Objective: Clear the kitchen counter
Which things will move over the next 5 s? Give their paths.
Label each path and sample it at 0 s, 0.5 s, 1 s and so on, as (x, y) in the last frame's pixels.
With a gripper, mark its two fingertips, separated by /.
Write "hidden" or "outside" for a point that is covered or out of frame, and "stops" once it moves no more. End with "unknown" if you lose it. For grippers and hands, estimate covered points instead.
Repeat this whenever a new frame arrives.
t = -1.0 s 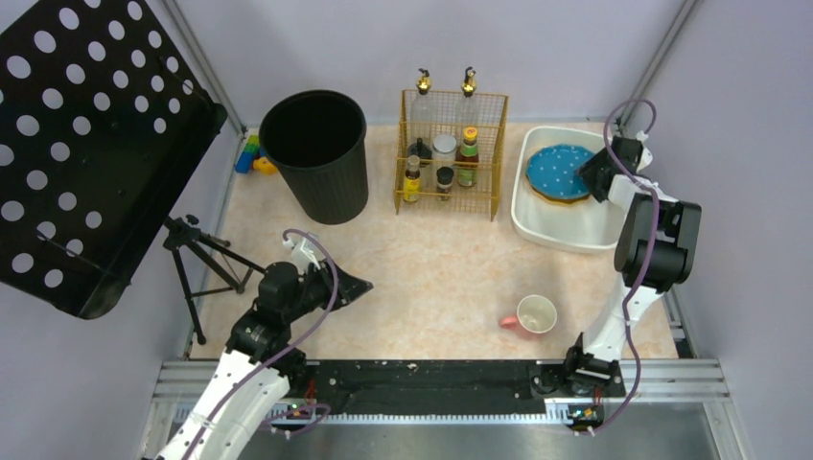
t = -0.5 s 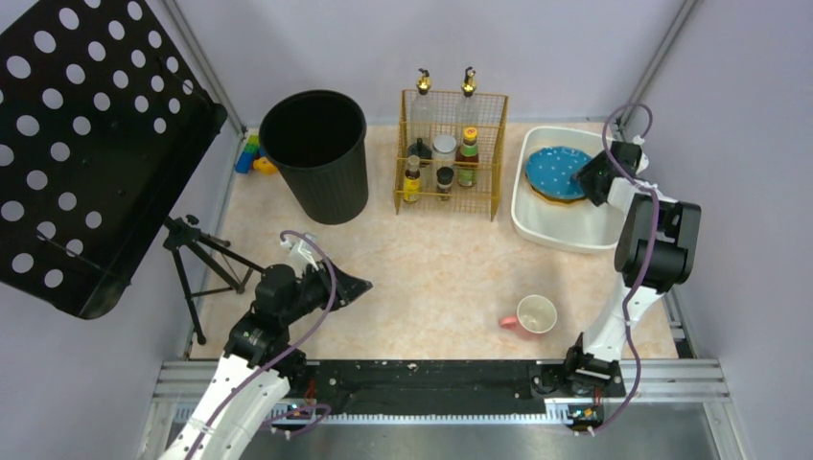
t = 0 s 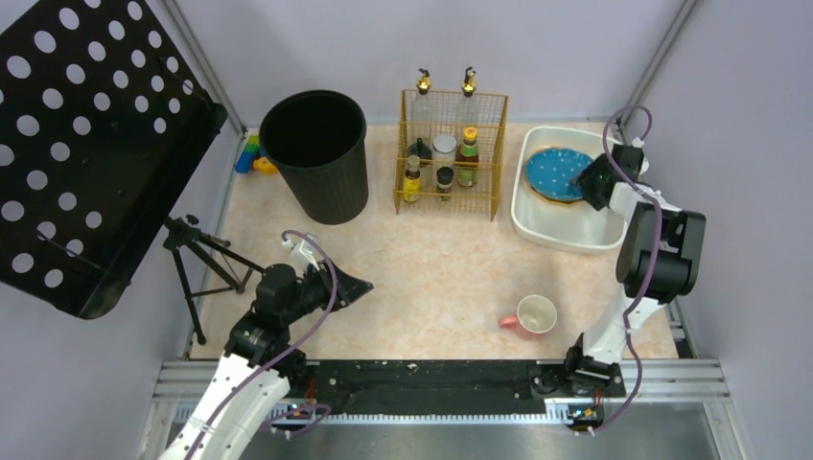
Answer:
robot's left gripper: (364, 286)/(371, 284) (364, 286)/(371, 284) (365, 288)/(372, 286) (364, 288)/(371, 285) (364, 288)/(371, 285) (361, 288)/(375, 283) (363, 285)/(379, 279) (368, 283)/(384, 278) stops
robot's right gripper: (572, 183)/(584, 197) (570, 188)/(582, 202) (574, 185)/(585, 199) (572, 186)/(583, 200) (572, 186)/(585, 201) (564, 189)/(586, 201) (525, 236)/(547, 243) (532, 271)/(549, 276) (513, 295)/(530, 298) (511, 308)/(526, 311) (518, 308)/(520, 309)

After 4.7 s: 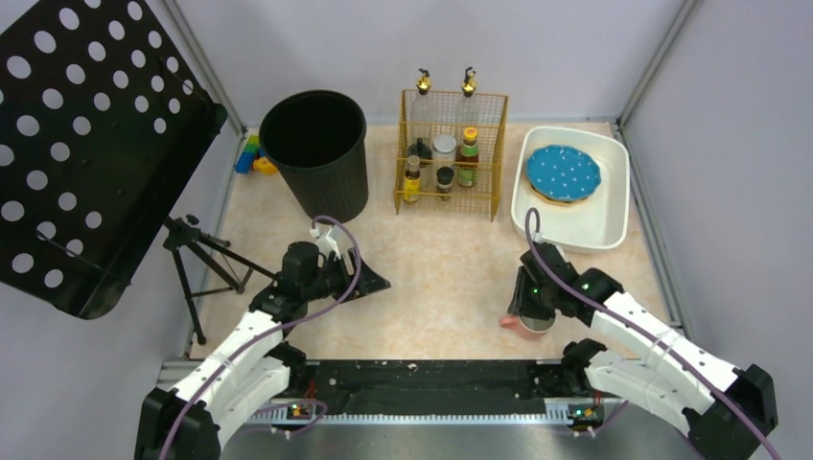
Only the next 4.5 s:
pink mug: (532, 316) (530, 291) (531, 262) (555, 231) (583, 216) (587, 222) (587, 221) (588, 219) hidden (589, 217)
robot's left gripper: (373, 288)/(388, 282) (373, 288)/(389, 283) (373, 289)/(389, 283) (373, 289)/(389, 283) (374, 290)/(390, 285) (373, 291)/(391, 286) (372, 293)/(391, 287) (372, 292)/(391, 287) (370, 284)/(392, 278) (371, 268)/(397, 266)
robot's right gripper: (511, 310)/(520, 311) (519, 304)/(520, 305) (515, 255)/(516, 255) (552, 213)/(554, 214) (576, 205)/(578, 205) (579, 216)/(581, 217) (566, 213)/(587, 223) (577, 175)/(605, 188) (535, 152)/(577, 162) (463, 211)/(504, 203)

